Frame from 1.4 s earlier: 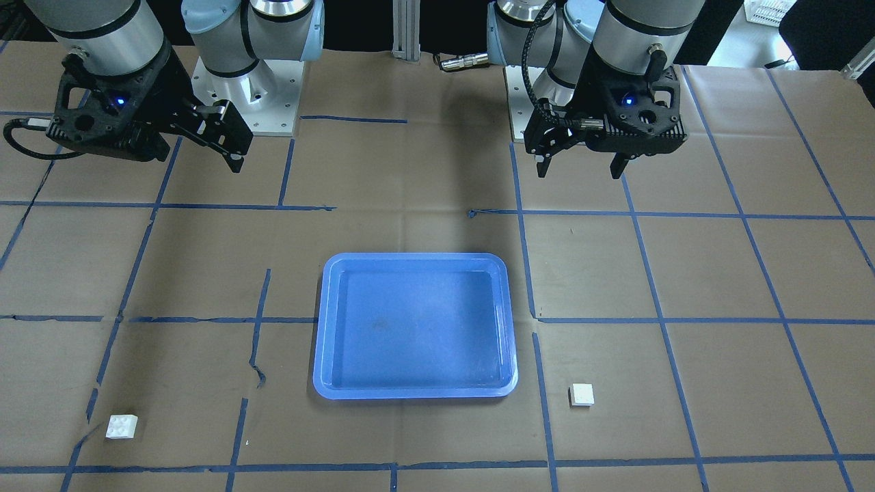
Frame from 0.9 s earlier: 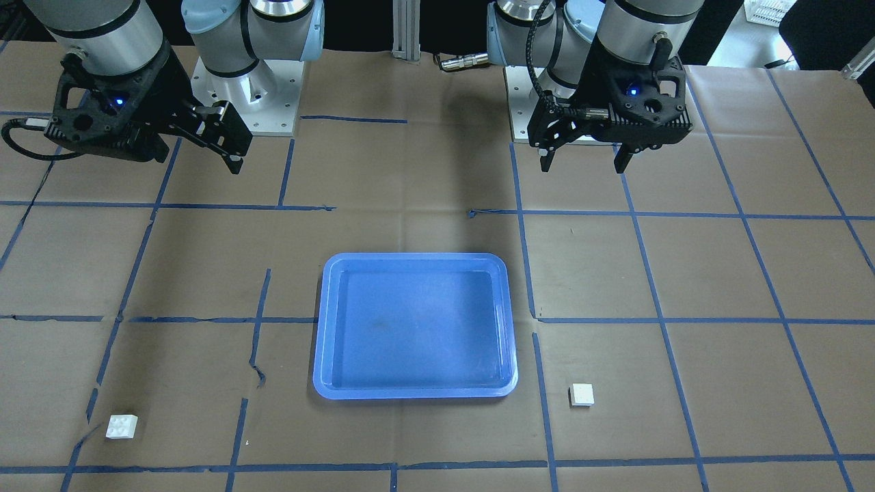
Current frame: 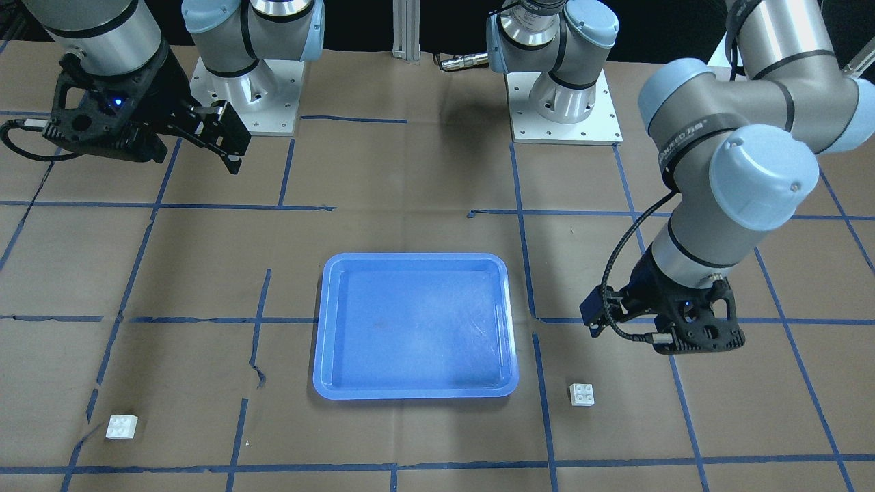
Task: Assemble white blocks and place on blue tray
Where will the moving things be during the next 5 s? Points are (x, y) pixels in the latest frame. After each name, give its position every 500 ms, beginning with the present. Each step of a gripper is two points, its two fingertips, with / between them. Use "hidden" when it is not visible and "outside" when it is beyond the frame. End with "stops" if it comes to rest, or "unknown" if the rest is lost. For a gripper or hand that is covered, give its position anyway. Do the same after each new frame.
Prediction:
small white block: (581, 395) hidden hidden hidden hidden hidden hidden hidden (428, 314) stops
robot's left gripper: (655, 324)/(594, 327) (625, 393)/(572, 393) (610, 403)/(564, 403) (591, 402)/(571, 401) (510, 369)/(490, 362) (439, 332)/(428, 316) (429, 318)/(427, 301) (423, 325)/(422, 308) (416, 332)/(416, 296) (427, 302)/(421, 254) (493, 261)/(458, 215)
robot's right gripper: (235, 169)/(167, 159) (201, 169)/(129, 169) (135, 174)/(59, 200) (77, 216)/(13, 272) (24, 288)/outside (51, 333)/(22, 403) (84, 361)/(60, 425) (119, 379)/(101, 439) (128, 391)/(111, 448) (130, 393)/(113, 450) (126, 402)/(112, 448)

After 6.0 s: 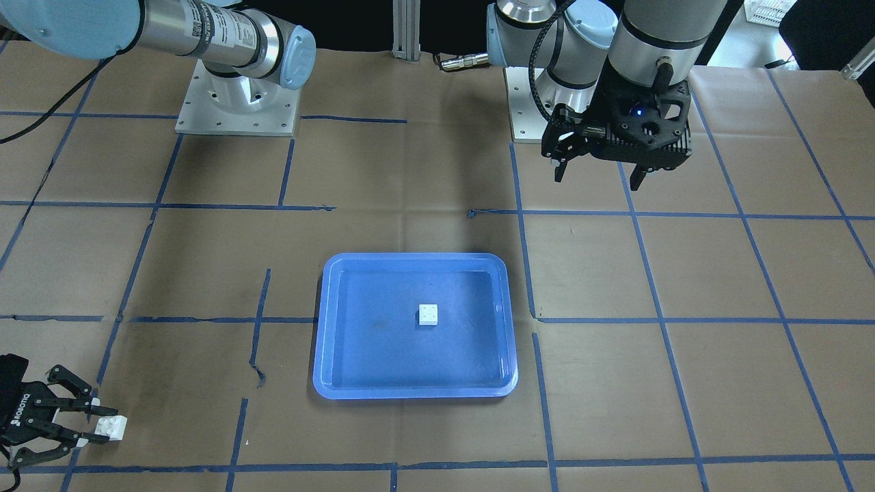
small white block: (112, 428) (155, 393) (197, 359) (274, 342) (353, 326) (377, 322) (394, 320) (400, 318) (404, 315) (408, 313) (412, 312)
robot's left gripper: (629, 188)/(560, 180) (645, 179)/(575, 173) (651, 176)/(581, 171) (652, 175)/(582, 170) (653, 175)/(582, 170) (653, 174)/(583, 169) (654, 173)/(583, 169) stops
robot's right gripper: (115, 416)/(108, 439) (119, 402)/(111, 426) (198, 348)/(193, 370) (284, 319)/(283, 339) (358, 315)/(357, 334) (388, 305)/(387, 323) (400, 310)/(398, 327) (406, 308)/(404, 326) (411, 305)/(409, 322) stops

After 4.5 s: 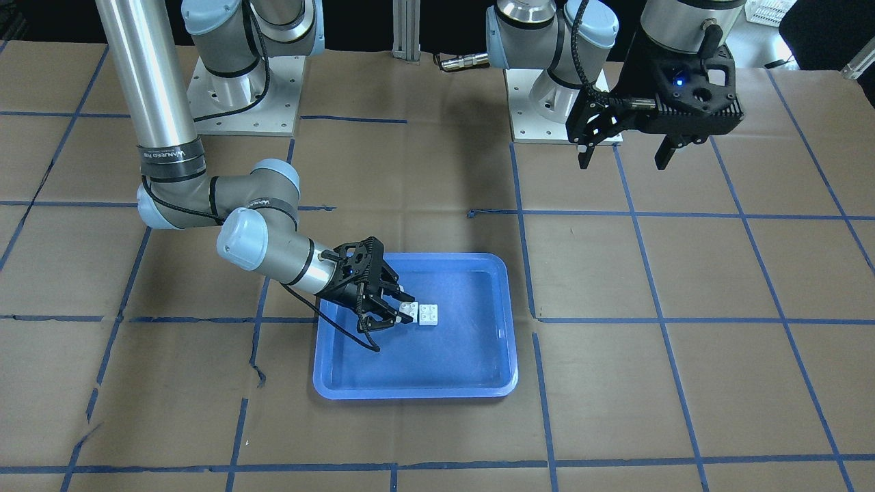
robot's right gripper: (412, 302)/(411, 319) (415, 300)/(413, 317) (415, 300)/(414, 317) (415, 301)/(414, 318) (415, 303)/(413, 320) (415, 304)/(414, 321) (415, 297)/(412, 326) (414, 293)/(410, 329) (414, 298)/(410, 337) (414, 306)/(403, 354) (397, 305)/(380, 355)

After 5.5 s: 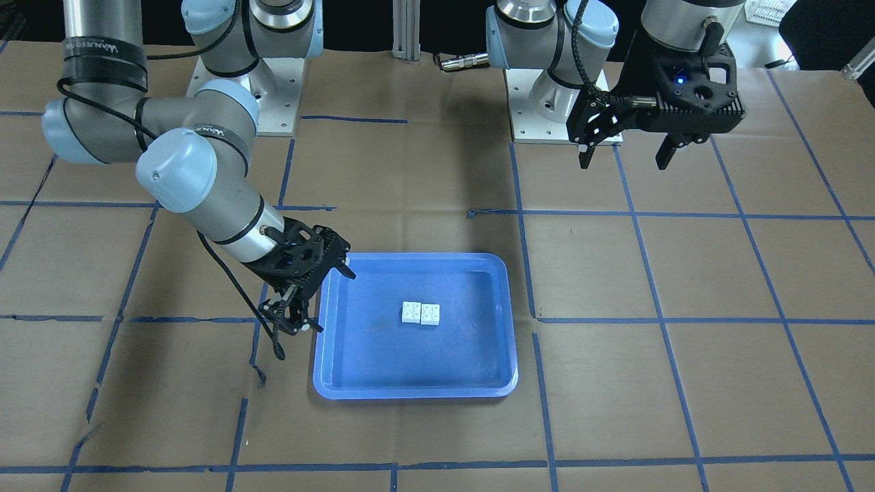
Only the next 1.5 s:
robot's right gripper: (351, 280)/(322, 328) (290, 257)/(242, 295) (247, 234)/(180, 244) (235, 192)/(164, 193)

